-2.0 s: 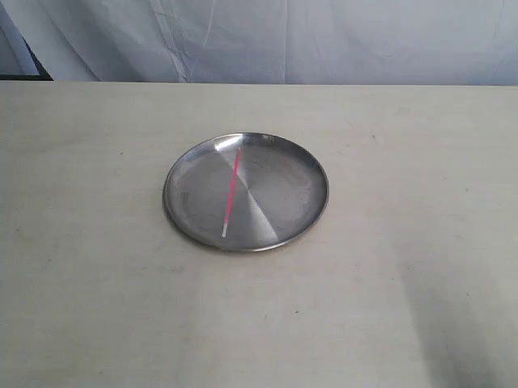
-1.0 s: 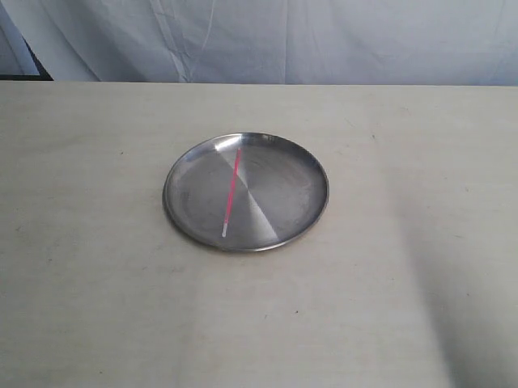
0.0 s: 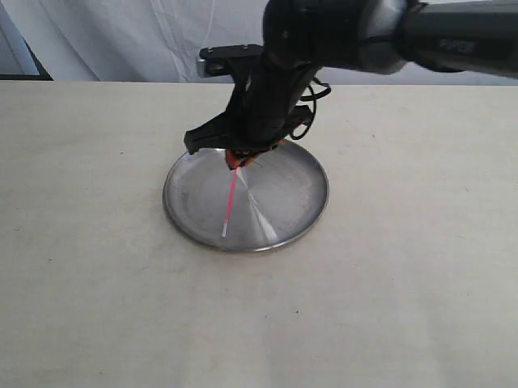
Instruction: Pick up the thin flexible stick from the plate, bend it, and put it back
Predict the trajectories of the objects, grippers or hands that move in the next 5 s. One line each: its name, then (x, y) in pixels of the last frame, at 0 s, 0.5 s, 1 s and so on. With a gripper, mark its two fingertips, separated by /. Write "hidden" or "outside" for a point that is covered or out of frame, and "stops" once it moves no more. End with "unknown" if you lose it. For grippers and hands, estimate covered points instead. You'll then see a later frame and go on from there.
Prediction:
thin pink stick: (231, 192) (230, 192) (229, 192) (220, 192) (199, 192) (212, 186) (237, 184) (253, 185) stops
robot's right gripper: (224, 164)/(236, 160) (213, 197)/(237, 186) (214, 224)/(237, 213) (225, 221)/(227, 220) (234, 167)/(234, 167) (230, 190)/(232, 189) (218, 212)/(232, 204) (242, 181)/(249, 176) (256, 201)/(262, 197) (261, 196)/(261, 195) (259, 172)/(259, 172)

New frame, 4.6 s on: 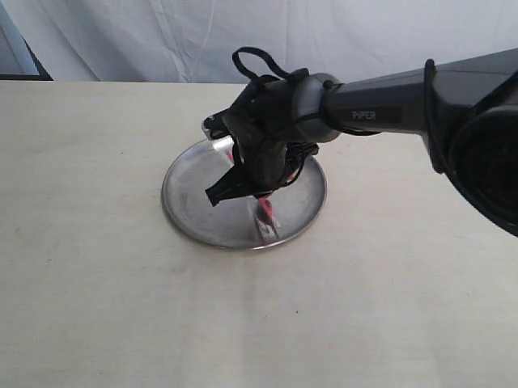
robot's right gripper: (261, 189)/(261, 189) (262, 181)/(263, 181) (257, 212)/(278, 201) (263, 211)/(264, 210) (249, 180)/(249, 180) (247, 186)/(247, 186) (233, 200)/(263, 182) (250, 197)/(251, 196) (254, 188)/(254, 188) (266, 182)/(266, 182) (254, 207)/(282, 191)

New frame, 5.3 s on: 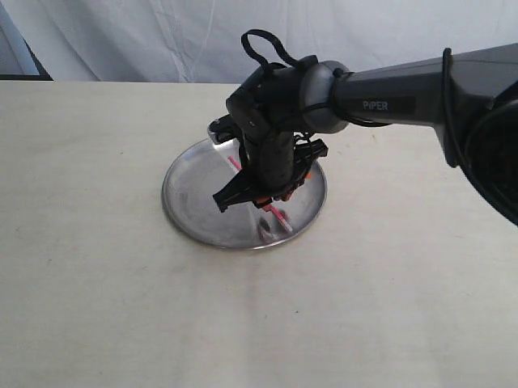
thin pink stick: (260, 193) (257, 192) (247, 179) (239, 149) (194, 213) (81, 272) (69, 245) (35, 265) (10, 281) (7, 281) (35, 279)
robot's right gripper: (262, 208)/(281, 197) (271, 219)/(273, 218) (260, 202)/(262, 201) (253, 176)/(255, 175) (217, 249)/(219, 248) (113, 314)/(116, 312) (100, 283)/(103, 281) (51, 321)/(54, 318) (23, 333)/(23, 333) outside/(63, 261) (50, 318)/(53, 316)

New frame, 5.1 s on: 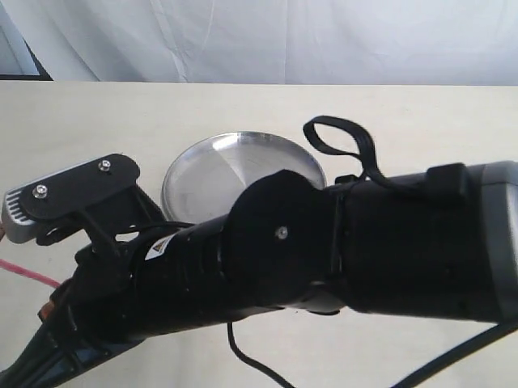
thin pink stick: (42, 279) (40, 291) (42, 310) (45, 313) (49, 331) (42, 319) (36, 280) (20, 239) hidden hidden hidden
robot's left gripper: outside outside (12, 239)/(13, 240) outside outside outside outside outside outside outside outside
robot's right gripper: (52, 315)/(54, 313) (42, 339)/(44, 337) (33, 366)/(35, 364) (45, 375)/(47, 373) outside/(50, 386) (40, 381)/(42, 378) (32, 319)/(34, 316) (22, 290)/(24, 288) outside outside outside

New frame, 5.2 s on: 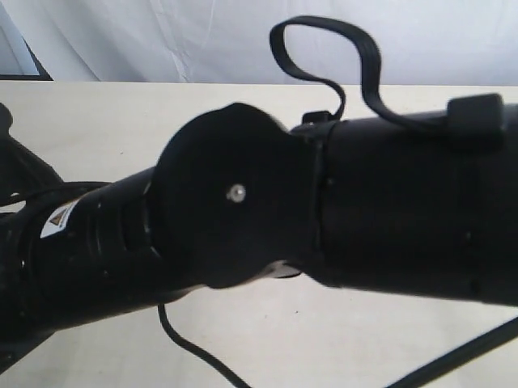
robot's right gripper: outside outside outside outside outside/(25, 292) (5, 345)/(10, 337) (4, 354)/(6, 351) outside outside outside outside

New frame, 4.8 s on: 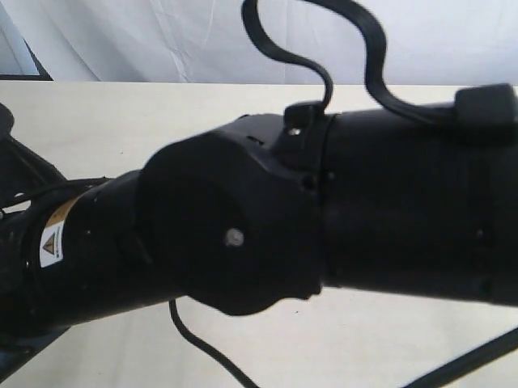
thin pink stick: hidden hidden hidden hidden hidden hidden hidden hidden (29, 273) (193, 164) (244, 158)
robot's right gripper: outside outside outside outside/(3, 367) outside outside outside (7, 369)/(11, 362) (55, 302)/(59, 297) (234, 192)/(237, 191) (245, 196)/(248, 196)

